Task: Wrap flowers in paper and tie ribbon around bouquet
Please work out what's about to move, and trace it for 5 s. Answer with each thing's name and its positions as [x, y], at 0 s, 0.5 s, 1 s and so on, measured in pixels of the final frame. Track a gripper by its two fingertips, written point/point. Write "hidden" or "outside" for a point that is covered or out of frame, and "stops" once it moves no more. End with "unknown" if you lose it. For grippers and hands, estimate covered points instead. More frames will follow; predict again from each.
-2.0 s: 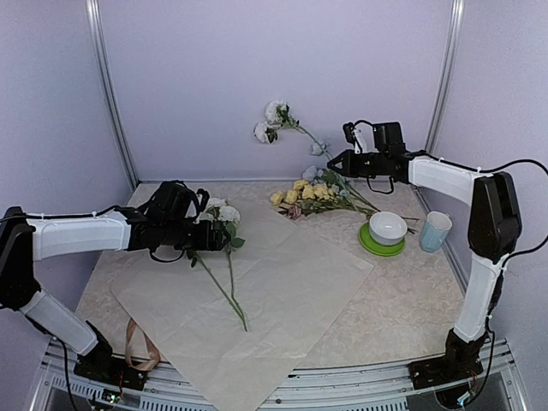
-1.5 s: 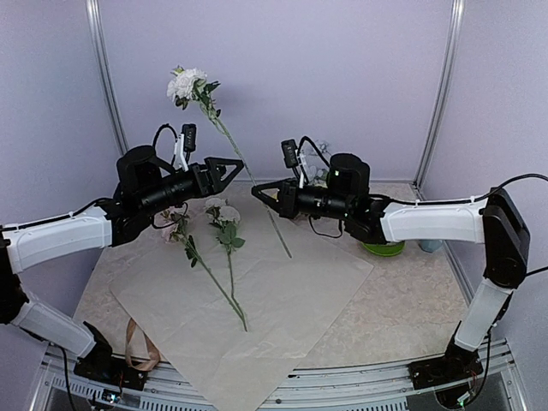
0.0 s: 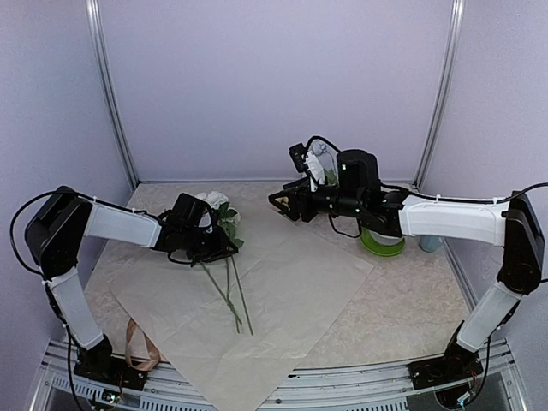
yellow flower stem: [315, 197] [315, 197] [315, 197] [315, 197] [316, 192] [317, 180] [289, 139] [241, 92] [212, 93] [209, 155] [202, 180]
robot's left gripper: [232, 253]/[237, 251] [221, 246]/[238, 241] [209, 224]/[239, 221] [209, 229]/[239, 228] [208, 229]/[239, 229] [207, 229]/[238, 229] [207, 226]/[238, 227] [242, 184]/[264, 192] [250, 182]/[251, 183] [231, 218]/[232, 217] [218, 251]/[219, 250]
robot's right gripper: [270, 199]/[284, 189] [310, 178]/[327, 170] [351, 208]/[362, 203] [355, 211]/[359, 209] [352, 208]/[352, 208] [350, 192]/[350, 192] [354, 140]/[354, 139] [271, 142]/[271, 142] [238, 152]/[238, 152] [251, 159]/[265, 157] [242, 207]/[262, 199]

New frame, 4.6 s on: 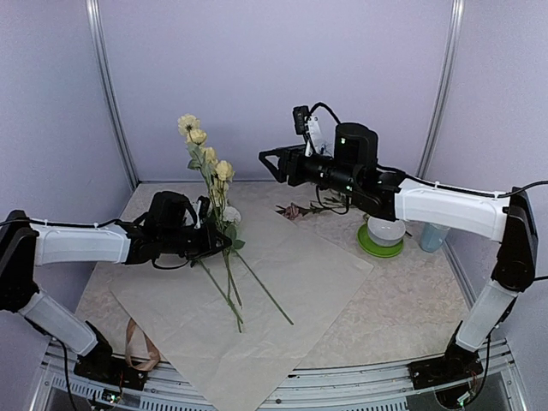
large white flower stem: [224, 242] [224, 242] [224, 242] [223, 243] [221, 236] [220, 199] [225, 221] [231, 223] stops
yellow flower stem: [211, 179] [198, 181] [185, 183] [180, 184] [178, 181] [169, 172] [189, 193] [212, 221] [211, 235] [205, 242] [204, 241]
robot's left gripper: [229, 242]/[230, 242] [208, 248]/[209, 247] [201, 252]/[202, 251] [198, 251]/[199, 250] [195, 248]/[196, 248] [191, 246]/[192, 246] [202, 261]/[202, 261] [216, 279]/[222, 277] [202, 268]/[225, 264] [187, 243]/[219, 244] [195, 236]/[226, 238]
robot's right gripper: [259, 157]/[275, 153] [238, 239]/[258, 229] [241, 268]/[256, 259] [252, 285]/[259, 280] [250, 278]/[251, 278] [226, 262]/[226, 262] [225, 273]/[236, 279] [238, 246]/[252, 251] [279, 209]/[295, 211] [359, 171]/[372, 172] [363, 205]/[373, 204]

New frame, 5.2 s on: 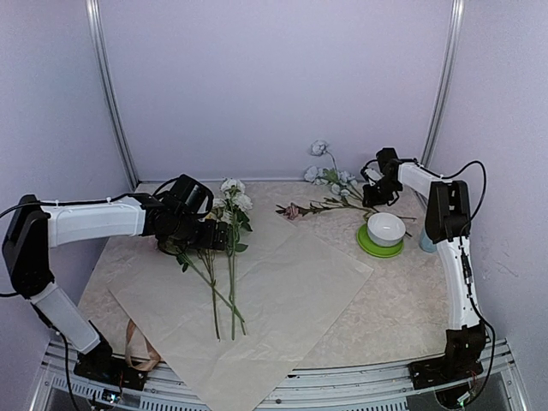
blue flower stem: [333, 178] [339, 172] [291, 173] [242, 175] [227, 218] [224, 229] stops
mauve rose stem: [324, 209] [321, 209] [321, 209] [321, 209] [321, 209] hidden [321, 209] [321, 209] [313, 206] [320, 195] [299, 192]
robot's left gripper: [196, 238]/[228, 241] [197, 240]/[229, 244] [196, 233]/[228, 236] [184, 241]/[215, 241] [175, 245]/[205, 243] [175, 246]/[205, 245] [178, 249]/[208, 248] [185, 252]/[215, 252] stops
robot's right gripper: [365, 205]/[370, 204] [370, 194]/[370, 193] [379, 115]/[380, 115] [248, 212]/[248, 213] [229, 252]/[237, 257] [252, 203]/[272, 200] [339, 201]/[362, 192] [345, 215]/[365, 206] [332, 209]/[341, 203] [335, 204]/[335, 204] [363, 136]/[363, 136]

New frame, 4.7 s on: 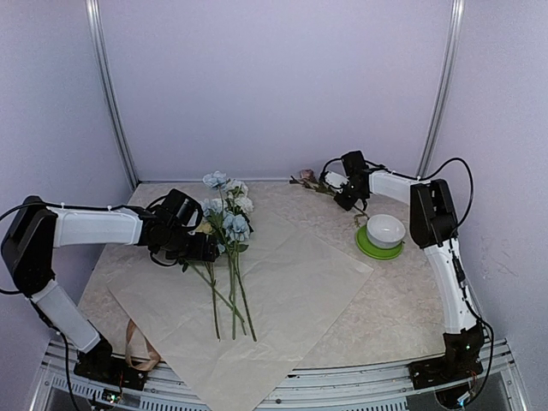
large white flower stem: [236, 223] [236, 223] [236, 223] [236, 223] [236, 223] [238, 223] [240, 222] [244, 220] [255, 217] [267, 213] [273, 210]
yellow flower stem: [200, 242] [200, 242] [200, 242] [196, 241] [196, 241] [197, 240] [197, 238] [202, 235] [214, 231] [227, 227] [233, 224]
blue flower stem: [224, 229] [224, 229] [224, 229] [224, 229] [224, 229] [226, 229] [227, 228] [232, 225] [244, 221] [257, 216] [264, 214]
mauve rose stem: [327, 189] [284, 193] [241, 197] [219, 249] [218, 252] [219, 250] [219, 249] [224, 247] [236, 242] [249, 238] [256, 235]
pale pink flower stem: [185, 256] [185, 256] [185, 256] [185, 256] [185, 256] [184, 252] [184, 248] [187, 243] [200, 239] [212, 234] [218, 231]
small white flower stem: [229, 241] [229, 241] [229, 241] [229, 241] [229, 241] [230, 240] [231, 239] [236, 237] [247, 233] [259, 228] [265, 226]
wrapping paper sheet: [240, 293] [240, 293] [240, 293] [240, 293] [240, 293] [239, 292] [238, 292] [241, 289] [252, 284] [263, 279] [269, 278]
tan satin ribbon: [140, 347] [140, 347] [140, 347] [140, 347] [140, 347] [141, 345] [142, 342] [146, 339] [153, 334] [161, 329] [163, 327]
robot's left gripper: [188, 253]/[218, 254] [183, 255]/[213, 255] [179, 256]/[210, 255] [173, 262]/[203, 260] [165, 262]/[195, 258] [146, 257]/[174, 248] [152, 272]/[179, 262] [169, 258]/[195, 249] [170, 258]/[197, 250] [196, 248]/[223, 245] [192, 246]/[220, 246]
robot's right gripper: [343, 199]/[343, 198] [364, 95]/[364, 95] [236, 207]/[236, 207] [207, 242]/[219, 247] [253, 211]/[286, 207] [339, 275]/[369, 264] [347, 275]/[373, 272] [326, 269]/[337, 272] [335, 260]/[335, 260] [355, 250]/[355, 250] [363, 244]/[374, 243]

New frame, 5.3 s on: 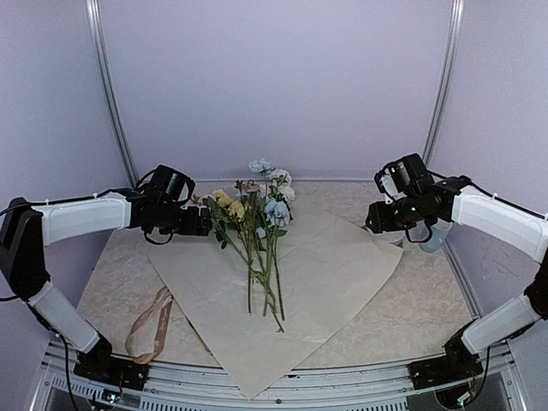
mauve rose stem: [259, 234] [259, 234] [259, 234] [259, 234] [259, 234] [259, 234] [259, 234] [259, 234] [257, 233] [248, 232] [239, 232]
wrapping paper sheet: [271, 279] [271, 279] [271, 279] [271, 278] [271, 276] [273, 269] [274, 265] stops
robot's left gripper: [182, 226]/[212, 227] [210, 267]/[233, 273] [200, 281]/[227, 286] [198, 274]/[226, 278] [198, 267]/[223, 272] [222, 273]/[232, 288] [235, 286]/[241, 318] [235, 297]/[237, 307] [239, 293]/[239, 293] [230, 294]/[230, 294] [234, 294]/[234, 294]
robot's right gripper: [366, 224]/[383, 222] [287, 303]/[300, 289] [268, 392]/[264, 357] [255, 379]/[254, 364] [257, 351]/[257, 351] [266, 325]/[266, 325] [268, 314]/[268, 314] [269, 314]/[269, 314] [281, 310]/[279, 297] [294, 311]/[297, 304] [299, 311]/[299, 311]

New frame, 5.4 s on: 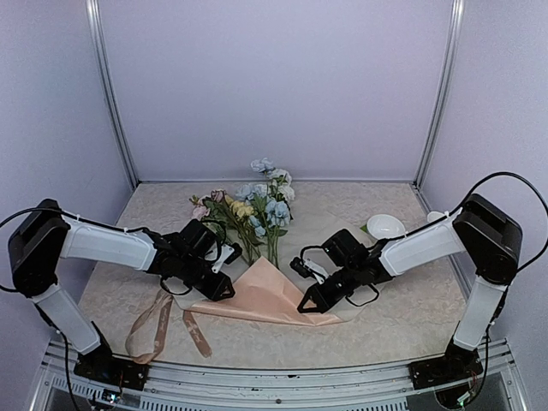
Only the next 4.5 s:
robot's left gripper: [227, 290]/[234, 294] [248, 280]/[256, 287] [240, 318]/[243, 320] [210, 316]/[214, 316] [186, 328]/[189, 328] [235, 295]/[238, 295] [224, 314]/[227, 315] stops
robot's right gripper: [300, 309]/[300, 309] [298, 308]/[298, 308] [298, 308]/[298, 308] [298, 308]/[298, 308] [298, 309]/[298, 308] [297, 309]/[298, 309] [304, 301]/[314, 296] [279, 315]/[280, 314] [254, 323]/[254, 323] [276, 323]/[276, 323]

